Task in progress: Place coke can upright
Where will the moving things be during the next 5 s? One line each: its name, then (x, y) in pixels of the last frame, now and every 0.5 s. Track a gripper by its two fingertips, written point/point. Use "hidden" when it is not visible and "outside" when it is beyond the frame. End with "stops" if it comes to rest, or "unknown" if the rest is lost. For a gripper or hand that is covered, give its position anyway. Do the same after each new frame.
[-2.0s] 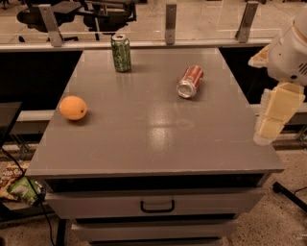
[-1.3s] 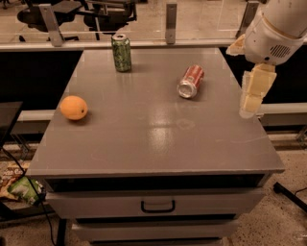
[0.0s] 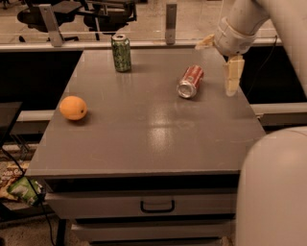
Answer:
red coke can: (190, 82) (190, 82) (190, 82) (190, 82) (188, 80) (185, 77) (183, 69) (182, 62) (180, 59) (177, 58) (176, 58)
robot gripper: (196, 48)/(230, 95) (184, 52)/(224, 93) (175, 57)/(219, 92) (169, 59)/(216, 91) (171, 67)/(206, 88) (174, 72)/(196, 83) (173, 65)/(196, 76) (171, 57)/(195, 69) (168, 54)/(193, 66) (164, 53)/(190, 65) (162, 54)/(189, 62)

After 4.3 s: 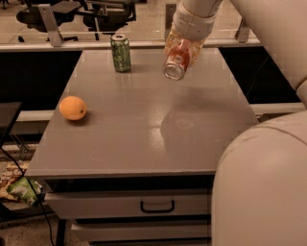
red coke can: (177, 59) (177, 58) (175, 57) (166, 50) (158, 44) (157, 43) (157, 45) (156, 47) (156, 55) (154, 62) (152, 65)
robot gripper: (165, 53)/(190, 65) (163, 53)/(189, 63) (161, 54)/(188, 60) (152, 49)/(177, 53) (145, 42)/(167, 46) (145, 42)/(164, 44) (145, 45)/(160, 42) (145, 47)/(159, 44) (145, 54)/(158, 50) (143, 62)/(156, 56) (141, 66)/(156, 59)

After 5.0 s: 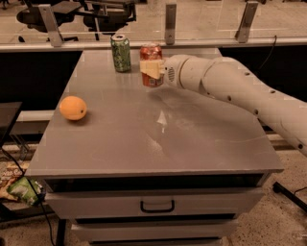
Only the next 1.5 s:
red coke can: (152, 65) (152, 68) (150, 70) (149, 71)
robot gripper: (141, 66)/(156, 59) (141, 69)/(157, 61) (139, 72)/(156, 63) (137, 74)/(155, 65)

